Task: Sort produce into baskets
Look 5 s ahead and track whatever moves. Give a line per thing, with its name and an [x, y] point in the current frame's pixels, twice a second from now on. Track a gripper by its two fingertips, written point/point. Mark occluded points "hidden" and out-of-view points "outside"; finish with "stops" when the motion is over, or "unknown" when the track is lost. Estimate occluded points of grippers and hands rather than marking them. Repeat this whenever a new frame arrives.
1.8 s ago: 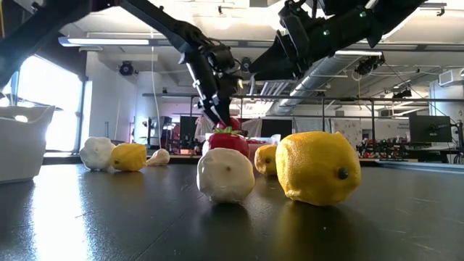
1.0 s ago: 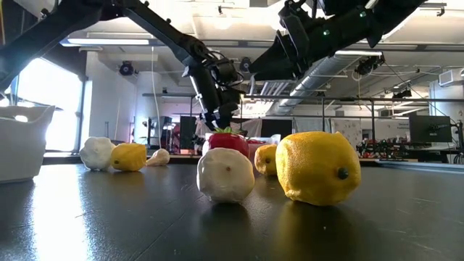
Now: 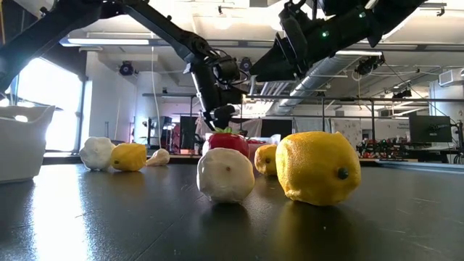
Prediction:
left gripper: [222, 138]/[216, 136] [222, 137]/[217, 135] [222, 136]/[218, 135] [229, 126]/[226, 125] [221, 102]/[218, 102] [196, 77]/[194, 78] [175, 77]/[173, 79] [170, 78]/[168, 80] stops
right gripper: [249, 71]/[256, 79] [249, 71]/[256, 80] [249, 71]/[256, 80] [250, 75]/[258, 82] [252, 77]/[259, 83] [254, 78]/[258, 82] [255, 74]/[259, 79] [263, 84]/[274, 95] [263, 105]/[282, 118] [258, 143]/[290, 148] [272, 158]/[299, 160]

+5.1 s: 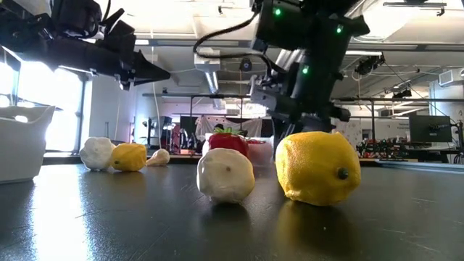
yellow lemon: hidden hidden hidden [207, 57] [202, 57] [196, 58] [173, 59] [131, 33] [38, 1] hidden hidden
left gripper: [171, 75]/[169, 77] [181, 65]/[179, 74] [191, 56]/[189, 72] [202, 46]/[199, 70] [205, 46]/[196, 68] [199, 49]/[192, 65] [181, 50]/[173, 64] [137, 20]/[129, 38] [33, 0]/[45, 9] outside outside
right gripper: [276, 159]/[301, 161] [249, 128]/[269, 127] [222, 96]/[238, 93] [196, 64]/[207, 59] [192, 59]/[202, 55] [191, 55]/[200, 51] [202, 73]/[207, 74] [212, 91]/[216, 94] stops

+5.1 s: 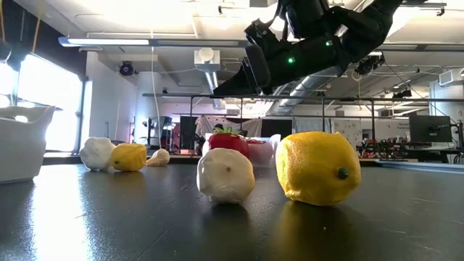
white garlic bulb: [225, 175] [225, 175] [225, 175] [225, 175] [225, 175] [225, 175] [225, 175] [225, 175] [225, 175] [241, 130] [274, 41]
left gripper: outside outside outside outside [150, 18]/[145, 26] [169, 32]/[166, 36] [170, 30]/[168, 33] [174, 31]/[171, 35] [178, 35]/[176, 39] stops
right gripper: [213, 91]/[216, 94] [213, 91]/[216, 94] [213, 91]/[216, 94] [216, 98]/[219, 100] [239, 101]/[243, 104] [263, 83]/[267, 91] [251, 64]/[252, 86] [231, 85]/[228, 98] [227, 158]/[223, 140] [244, 133]/[244, 120] [277, 36]/[274, 30]

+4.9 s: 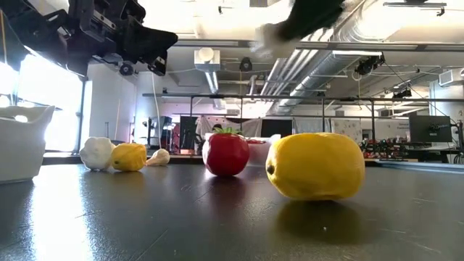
left gripper: [178, 36]/[175, 40] [178, 36]/[175, 40] [178, 36]/[175, 40] [177, 38]/[175, 42] [177, 41]/[175, 45] [167, 65]/[164, 67] [142, 93]/[137, 94] [109, 122]/[104, 120] [101, 130]/[104, 129] [93, 139]/[104, 138] [92, 142]/[104, 140]
right gripper: [277, 36]/[274, 30] outside outside outside [438, 13]/[442, 18] [350, 61]/[345, 53] [283, 84]/[283, 82] [243, 88]/[246, 91] stops

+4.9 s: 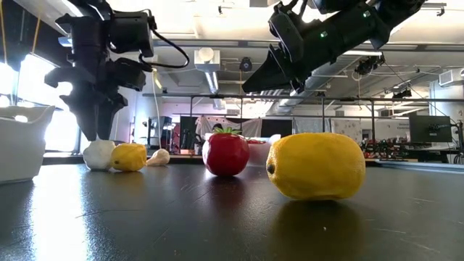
white garlic bulb: [100, 154] [102, 154] [104, 154] [104, 154] [103, 154] [122, 123] [153, 72] [184, 20] [196, 12] [194, 5] [191, 9]
left gripper: [91, 141]/[104, 140] [92, 143]/[105, 141] [103, 133]/[115, 133] [104, 135]/[112, 136] [95, 149]/[106, 145] [110, 122]/[122, 121] [141, 66]/[153, 75] [171, 11]/[184, 29] [184, 6]/[197, 26] [181, 0]/[196, 19] [173, 6]/[191, 27]
right gripper: [242, 88]/[246, 91] [242, 88]/[246, 91] [242, 88]/[246, 91] [242, 88]/[246, 91] [242, 88]/[246, 91] [238, 76]/[242, 80] [231, 56]/[235, 60] [223, 36]/[228, 40] [216, 23]/[220, 28] [204, 15]/[209, 20] [207, 20]/[212, 25]

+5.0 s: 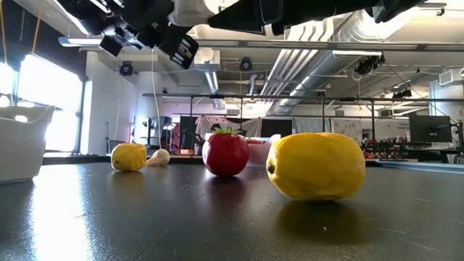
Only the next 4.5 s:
yellow lemon: [317, 167] [317, 167] [317, 167] [317, 167] [317, 167] [317, 167] [315, 167] [307, 166] [300, 166] [294, 166]
white garlic bulb: [191, 9] [246, 1] [332, 4] hidden hidden hidden hidden hidden hidden hidden
left gripper: [173, 6]/[191, 27] [179, 26]/[183, 35] [179, 31]/[181, 37] [179, 32]/[180, 38] [178, 37]/[179, 42] [178, 46]/[177, 51] [179, 54]/[177, 59] stops
right gripper: [207, 20]/[212, 25] [261, 3]/[268, 4] [347, 0]/[354, 0] outside outside outside outside outside [324, 90]/[302, 127] [317, 152]/[302, 143]

